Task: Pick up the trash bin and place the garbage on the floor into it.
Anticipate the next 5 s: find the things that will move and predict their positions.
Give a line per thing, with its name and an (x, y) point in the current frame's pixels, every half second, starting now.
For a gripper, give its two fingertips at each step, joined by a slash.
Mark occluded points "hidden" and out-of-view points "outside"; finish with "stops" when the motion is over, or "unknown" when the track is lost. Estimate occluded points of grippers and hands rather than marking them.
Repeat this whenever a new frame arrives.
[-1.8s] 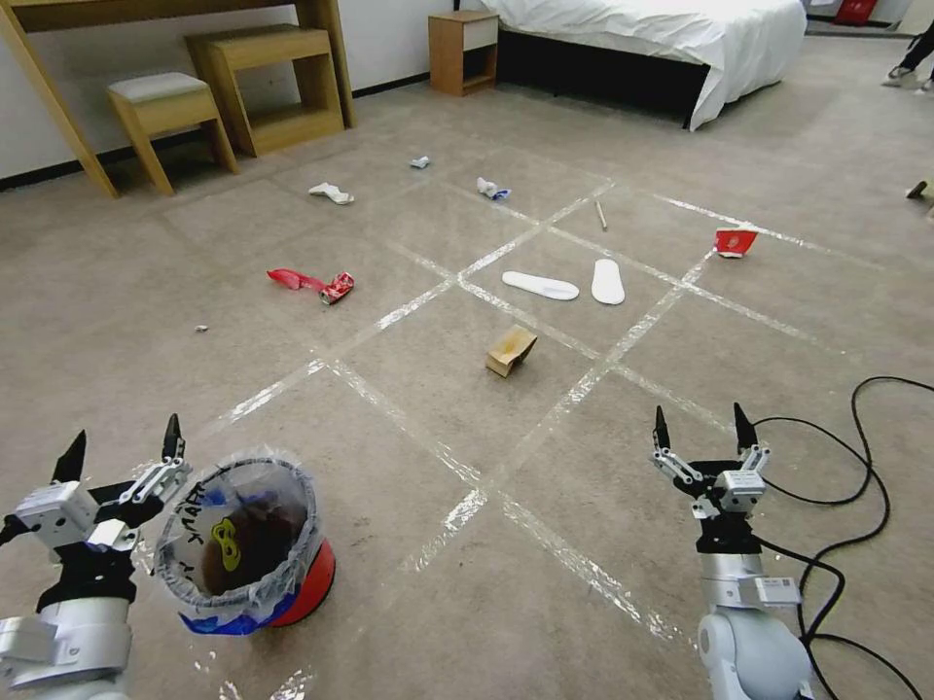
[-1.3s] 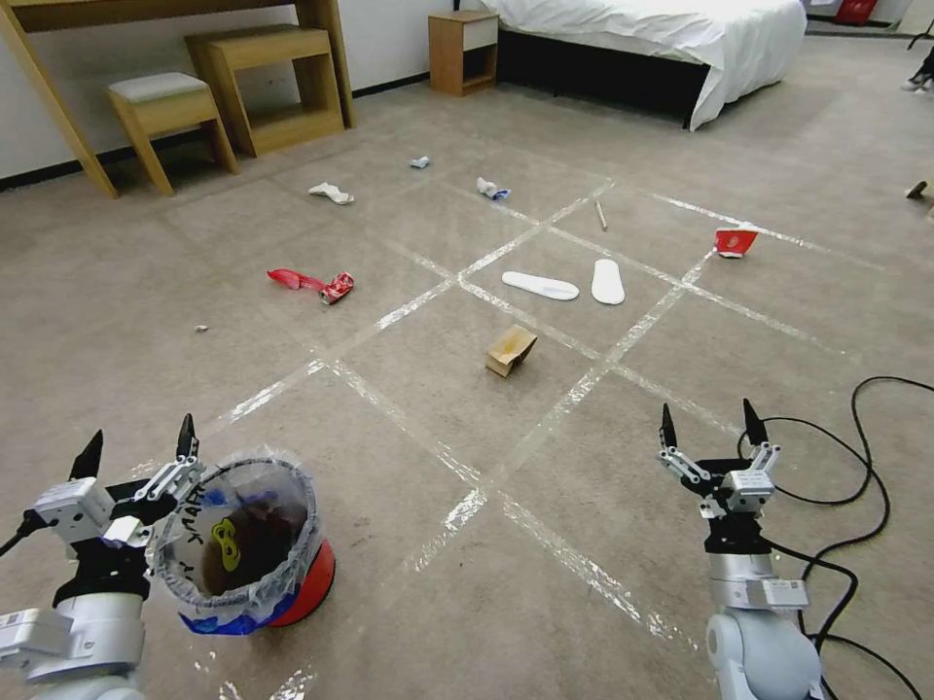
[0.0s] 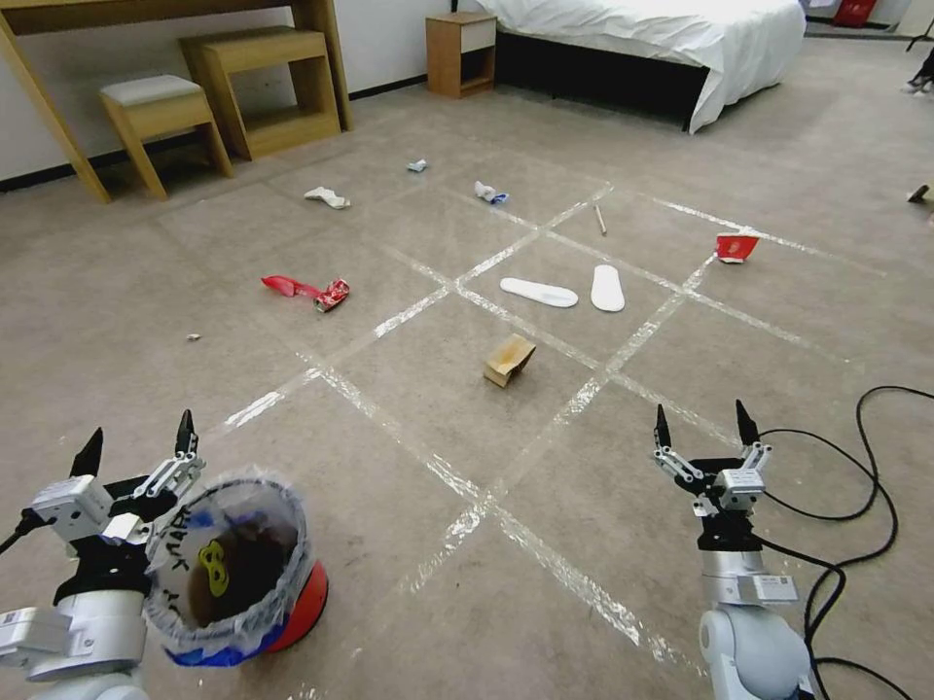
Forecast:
red trash bin with plastic liner: (236, 570) (226, 591) (220, 604) (220, 604) (220, 604) (220, 604) (220, 604) (222, 604) (222, 606) (224, 609) (234, 599)
robot's left gripper: (102, 439)/(191, 418) (80, 443)/(173, 420) (19, 542)/(124, 501) (96, 559)/(181, 521) (139, 573)/(205, 529) (80, 618)/(157, 568) (103, 646)/(175, 596) (126, 653)/(194, 603) (138, 651)/(181, 617) (166, 647)/(175, 639) (176, 647)/(181, 642)
robot's right gripper: (740, 405)/(662, 409) (741, 405)/(662, 409) (756, 399)/(677, 403) (758, 402)/(679, 406) (753, 404)/(675, 408) (751, 408)/(673, 410) (751, 406)/(674, 408) (752, 403)/(674, 405) (756, 399)/(678, 400) (760, 398)/(682, 397) (763, 397)/(685, 395)

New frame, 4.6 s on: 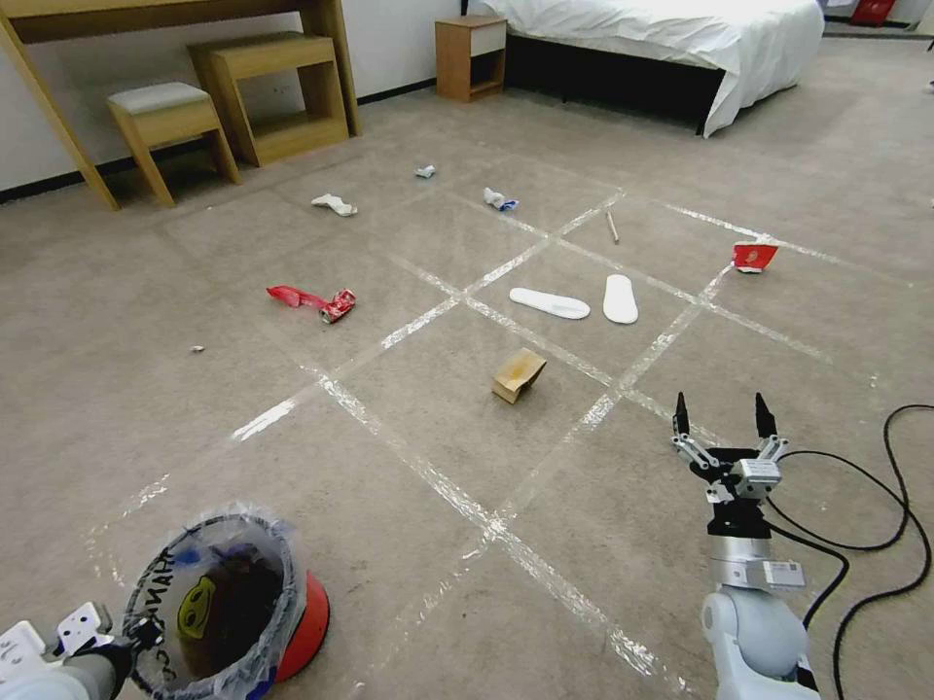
red trash bin with plastic liner: (225, 610) (237, 596) (249, 583) (230, 560) (221, 556) (225, 556) (228, 556) stops
brown paper bag: (518, 375) (515, 374) (513, 373) (512, 373) (512, 373) (512, 384) (515, 400) (517, 420) (522, 459) (527, 498) (533, 540)
robot's left gripper: (167, 646)/(176, 640) (183, 645)/(187, 642) (193, 615)/(193, 615) (171, 587)/(171, 587) (158, 591)/(158, 590) (165, 590)/(165, 590) (169, 589)/(169, 588) stops

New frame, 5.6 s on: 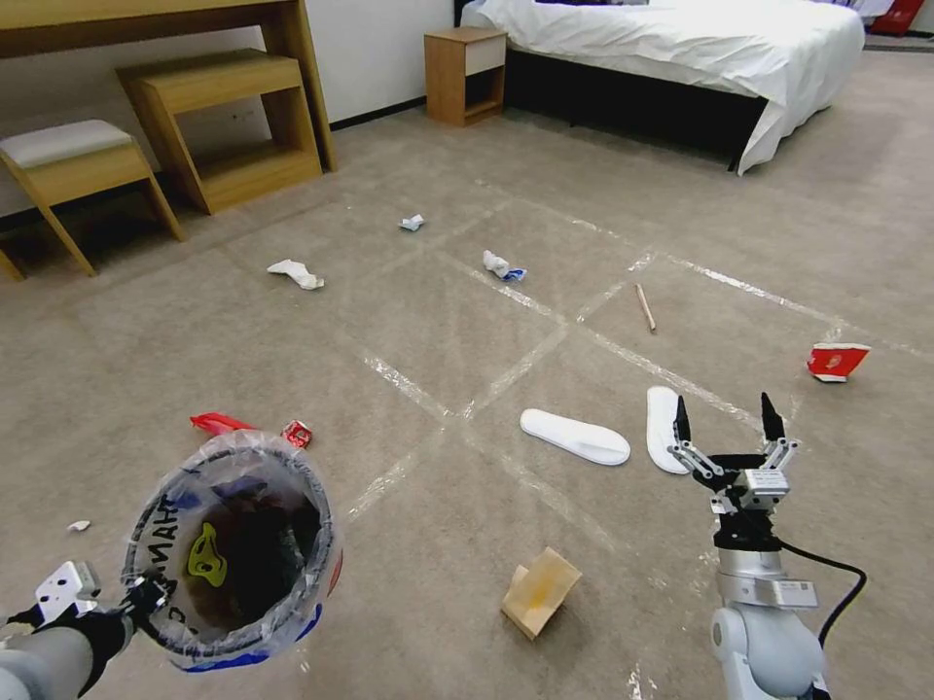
robot's right gripper: (767, 398)/(683, 401) (778, 387)/(694, 389) (722, 420)/(658, 416) (647, 464)/(595, 468) (610, 506)/(565, 533) (594, 529)/(556, 560) (594, 554)/(557, 588) (588, 568)/(550, 602) (574, 572)/(536, 604) (590, 558)/(551, 587) (607, 543)/(567, 572)

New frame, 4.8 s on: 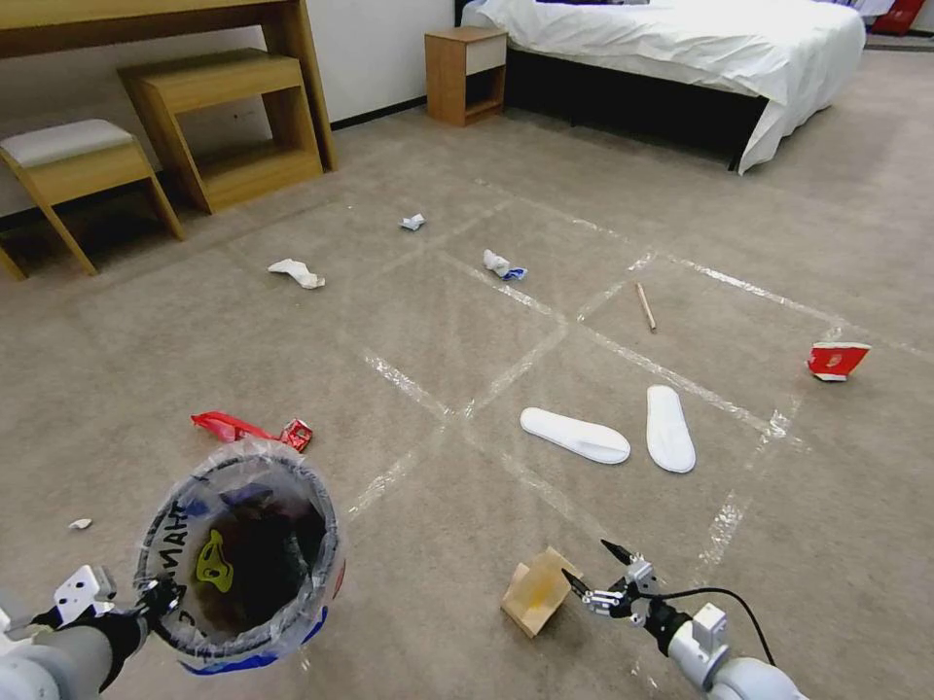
brown paper bag: (540, 591) (540, 591) (540, 591) (539, 593) (536, 594) (525, 591) (520, 585) (526, 579) (541, 535) (566, 403) (521, 372)
robot's right gripper: (601, 543)/(562, 571) (598, 553)/(559, 581) (590, 556)/(551, 582) (577, 567)/(537, 591) (569, 574)/(530, 597) (550, 571)/(521, 590) (543, 570)/(534, 575) (544, 567)/(544, 567) (554, 537)/(554, 538) (615, 358)/(614, 358) (600, 284)/(599, 284)

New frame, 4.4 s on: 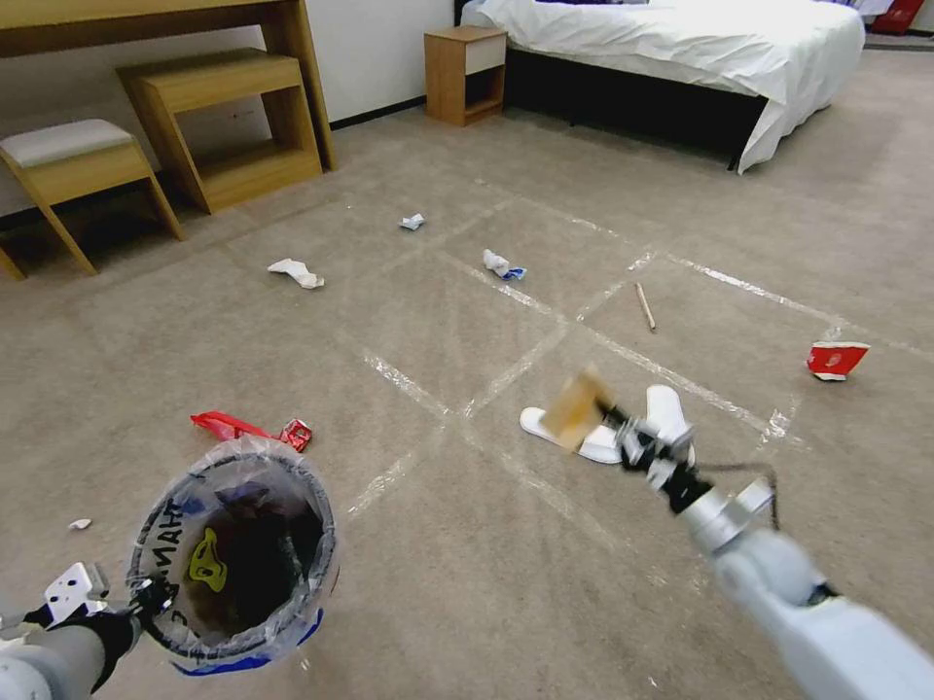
red trash bin with plastic liner: (233, 556) (238, 553) (243, 550) (245, 549) (247, 548) stops
brown paper bag: (575, 410) (530, 378) (485, 346) (389, 376) (297, 423) (270, 480) (261, 510) (266, 527) (285, 553) (295, 565) (296, 563)
robot's left gripper: (176, 590)/(176, 590) (178, 590)/(178, 589) (185, 588)/(185, 587) (190, 587)/(190, 586) (190, 584)/(190, 583) (193, 580)/(193, 580) stops
robot's right gripper: (601, 396)/(601, 396) (610, 287)/(609, 287) (530, 311)/(530, 311) (419, 358)/(419, 359) (341, 380)/(341, 380) (298, 438)/(298, 439) (283, 480)/(283, 480) (282, 487)/(281, 491) (287, 464)/(271, 508) (303, 437)/(274, 521) (447, 250)/(395, 296)

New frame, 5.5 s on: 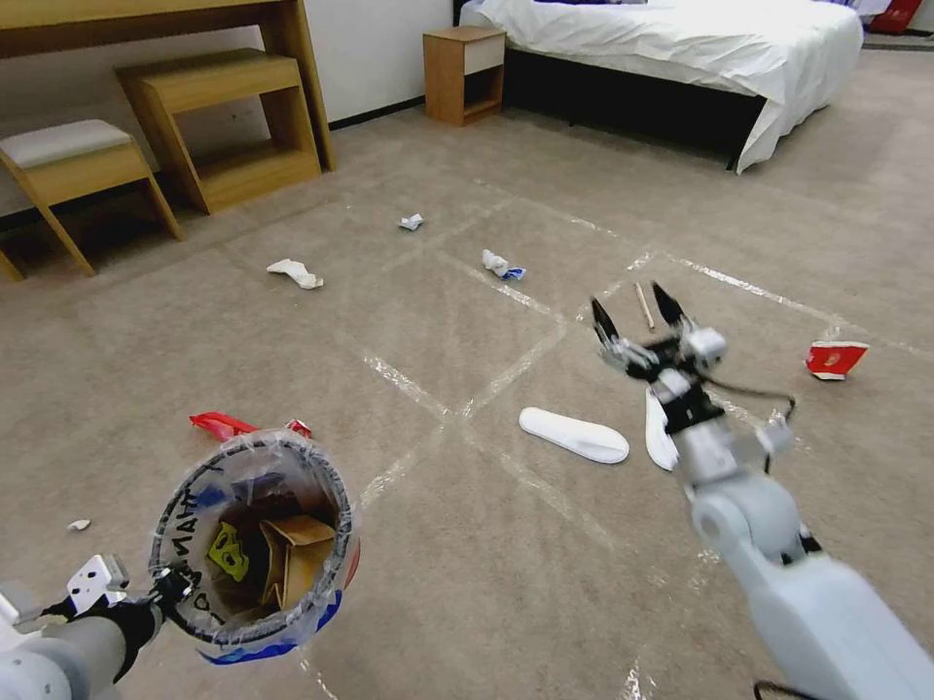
robot's right gripper: (657, 288)/(596, 302) (728, 381)/(655, 384) (741, 432)/(664, 440) (719, 458)/(645, 467) (711, 465)/(637, 473) (707, 463)/(633, 473) (703, 460)/(630, 471) (704, 457)/(631, 467) (754, 424)/(675, 431) (729, 424)/(653, 435) (719, 431)/(644, 443)

